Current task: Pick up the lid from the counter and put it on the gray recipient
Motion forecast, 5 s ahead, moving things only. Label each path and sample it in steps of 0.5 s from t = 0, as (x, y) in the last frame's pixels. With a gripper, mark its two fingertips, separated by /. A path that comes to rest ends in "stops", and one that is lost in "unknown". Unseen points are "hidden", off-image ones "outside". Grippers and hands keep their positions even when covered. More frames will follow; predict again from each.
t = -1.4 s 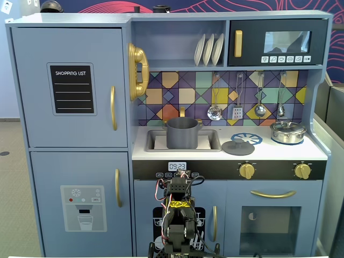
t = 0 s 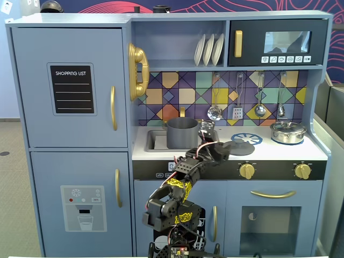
gray lid: (238, 147) (238, 147) (238, 147) (238, 147) (239, 147) (235, 142) (209, 116) (185, 117) (183, 121) stops
black robot gripper: (218, 149)/(230, 146) (232, 147)/(243, 146) (234, 145)/(247, 144) (236, 145)/(248, 143) (238, 145)/(247, 143) (233, 139)/(238, 138) (205, 113)/(212, 113) (183, 113)/(189, 113) (180, 118)/(187, 118) (178, 118)/(185, 118) (177, 118)/(184, 118)

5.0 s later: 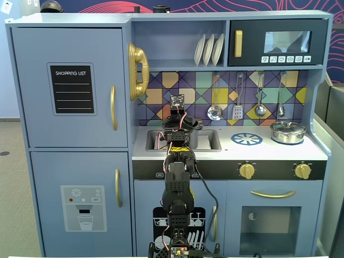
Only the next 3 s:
black robot gripper: (177, 118)/(184, 118) (179, 118)/(187, 118) (179, 120)/(189, 118) (179, 124)/(191, 123) (179, 144)/(188, 144) (179, 164)/(186, 164) (180, 176)/(184, 176)

